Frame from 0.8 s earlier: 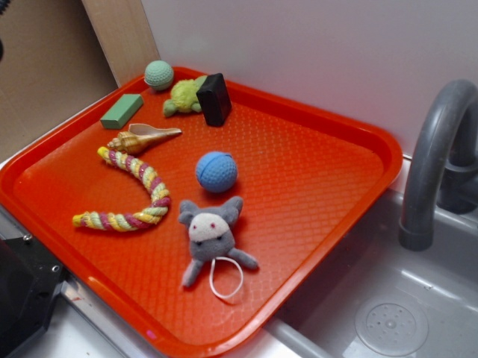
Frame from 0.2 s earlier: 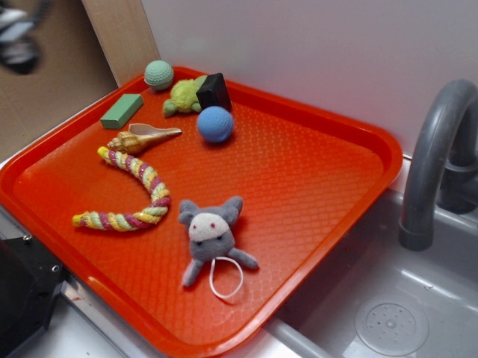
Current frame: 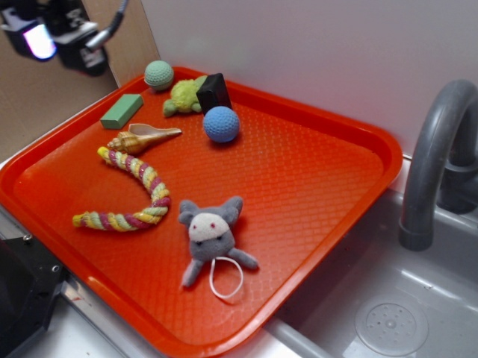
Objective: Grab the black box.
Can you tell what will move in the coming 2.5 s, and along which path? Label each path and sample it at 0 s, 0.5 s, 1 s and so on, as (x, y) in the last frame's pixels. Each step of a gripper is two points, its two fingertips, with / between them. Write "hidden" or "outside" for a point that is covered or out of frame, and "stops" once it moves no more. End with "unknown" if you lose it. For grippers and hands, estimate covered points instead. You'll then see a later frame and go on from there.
blue dimpled ball: (221, 125) (239, 112) (252, 104) (252, 106) (244, 106) (247, 107)
black box: (214, 99) (214, 99) (214, 99) (212, 99) (204, 97) (188, 78)
robot's right gripper: (54, 56)/(96, 66) (118, 55)/(166, 53) (173, 79)/(219, 77) (193, 103)/(235, 106) (188, 101)/(213, 106) (159, 63)/(184, 67)

